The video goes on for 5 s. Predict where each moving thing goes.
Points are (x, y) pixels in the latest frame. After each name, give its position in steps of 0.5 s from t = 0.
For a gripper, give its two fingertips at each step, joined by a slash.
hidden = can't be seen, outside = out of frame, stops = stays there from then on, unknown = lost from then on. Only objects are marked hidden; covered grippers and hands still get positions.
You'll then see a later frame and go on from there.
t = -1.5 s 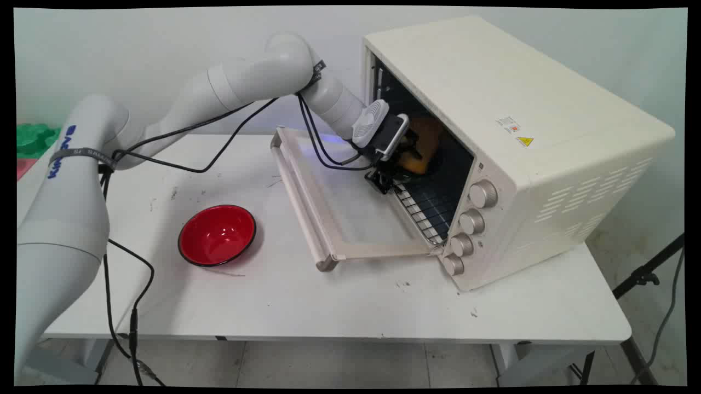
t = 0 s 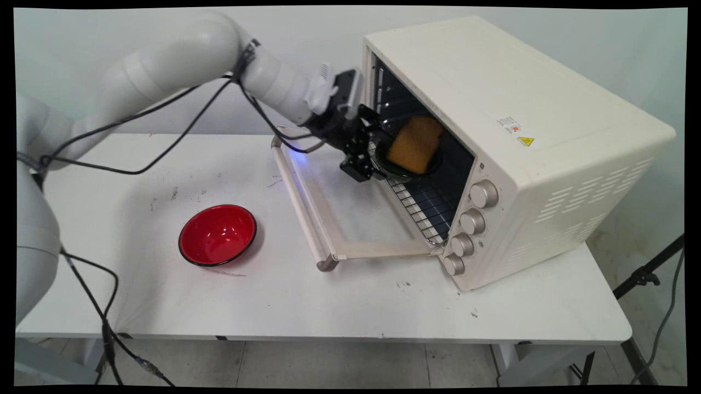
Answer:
glass oven door: (349, 197) (349, 197) (349, 197) (349, 197) (349, 197) (349, 197) (350, 196) (350, 192) (356, 182) (365, 170) (374, 162)
black robot gripper: (389, 136)/(383, 174) (350, 145)/(346, 171) (311, 155)/(308, 167) (276, 166)/(274, 172) (264, 182)/(261, 188) (276, 194)/(273, 200) (294, 200)/(290, 205) (310, 197)/(307, 203) (317, 175)/(314, 179) (324, 147)/(321, 151) (330, 124)/(327, 130)

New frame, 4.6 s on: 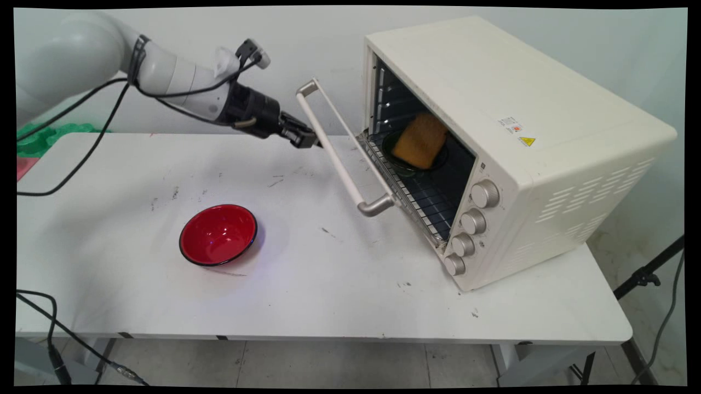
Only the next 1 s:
glass oven door: (367, 167) (375, 161) (381, 155)
black robot gripper: (325, 141)/(322, 146) (331, 120)/(328, 126) (334, 104)/(331, 111)

